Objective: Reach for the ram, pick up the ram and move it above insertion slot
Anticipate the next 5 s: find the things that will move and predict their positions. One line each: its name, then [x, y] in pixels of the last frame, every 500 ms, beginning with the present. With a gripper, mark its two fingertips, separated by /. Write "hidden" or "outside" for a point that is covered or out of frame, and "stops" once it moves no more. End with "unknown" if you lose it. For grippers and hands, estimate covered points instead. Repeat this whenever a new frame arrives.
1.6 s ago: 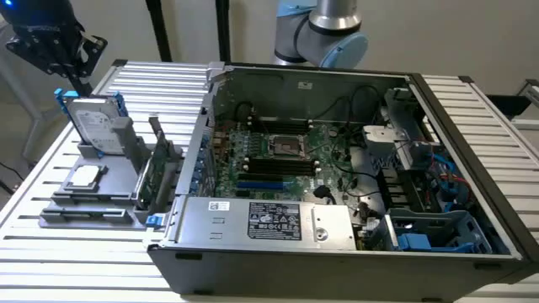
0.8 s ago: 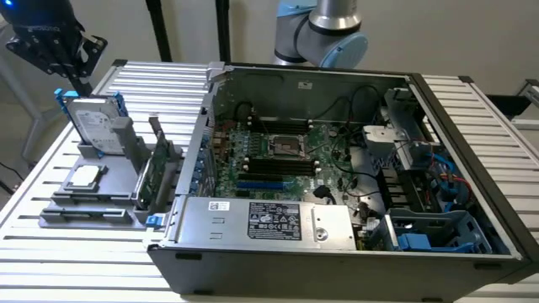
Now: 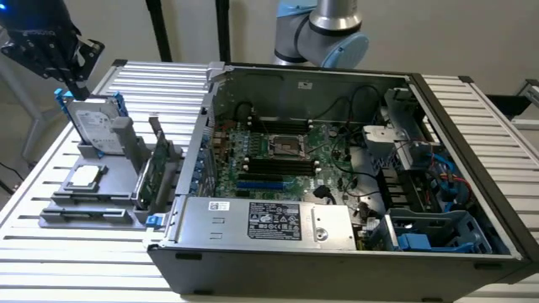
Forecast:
black robot gripper: [82, 99]/[86, 97] [74, 109]/[79, 106] [67, 118]/[72, 115] [60, 127]/[65, 124] [53, 133]/[60, 130] [51, 136]/[57, 133] stops

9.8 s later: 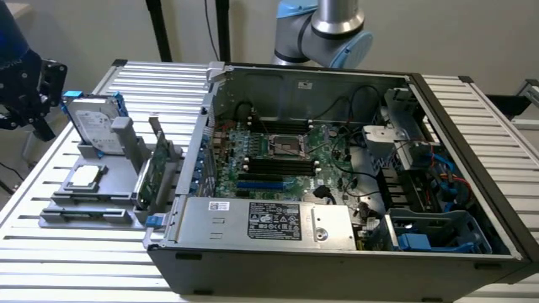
black robot gripper: [47, 141]/[51, 137] [48, 141]/[52, 138] [49, 142]/[53, 138] [50, 142]/[54, 139] [51, 143]/[55, 139] [52, 143]/[55, 140] [51, 144]/[56, 139] [48, 150]/[58, 137] [47, 157]/[59, 142] [48, 163]/[59, 148] [49, 168]/[61, 153]

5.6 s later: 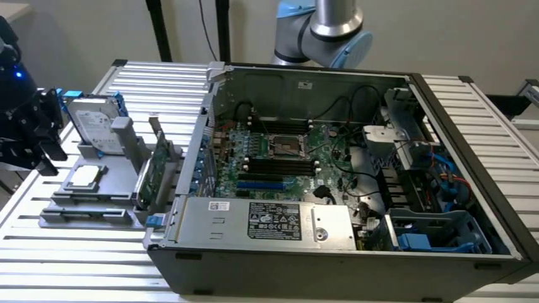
black robot gripper: [51, 174]/[63, 159] [53, 178]/[64, 162] [56, 182]/[66, 166] [58, 186]/[68, 170] [60, 190]/[70, 173] [63, 193]/[72, 177] [65, 197]/[75, 181] [68, 201]/[77, 185] [70, 205]/[79, 190] [74, 209]/[82, 194] [77, 212]/[84, 198]

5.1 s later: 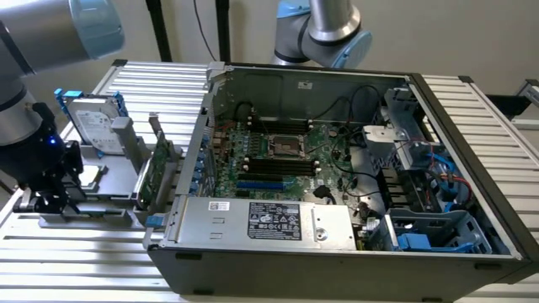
black robot gripper: [77, 213]/[84, 199] [81, 215]/[87, 201] [84, 217]/[90, 203] [87, 220]/[93, 205] [88, 221]/[94, 205] [90, 221]/[96, 206] [93, 219]/[96, 210] [95, 217]/[96, 213] stops

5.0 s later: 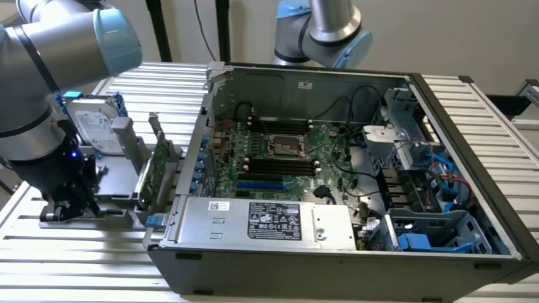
green RAM module: [84, 215] [81, 209] [77, 204] [74, 198] [73, 189] [73, 179] [74, 169] [77, 159] [83, 151] [92, 146] [99, 142]
black robot gripper: [97, 216]/[98, 212] [92, 211]/[93, 206] [87, 205]/[88, 201] [83, 199]/[84, 194] [83, 190]/[84, 185] [83, 180]/[85, 175] [85, 169]/[87, 165] [89, 160]/[90, 155] [94, 152]/[96, 148] [103, 147]/[105, 143] [111, 143]/[113, 139]

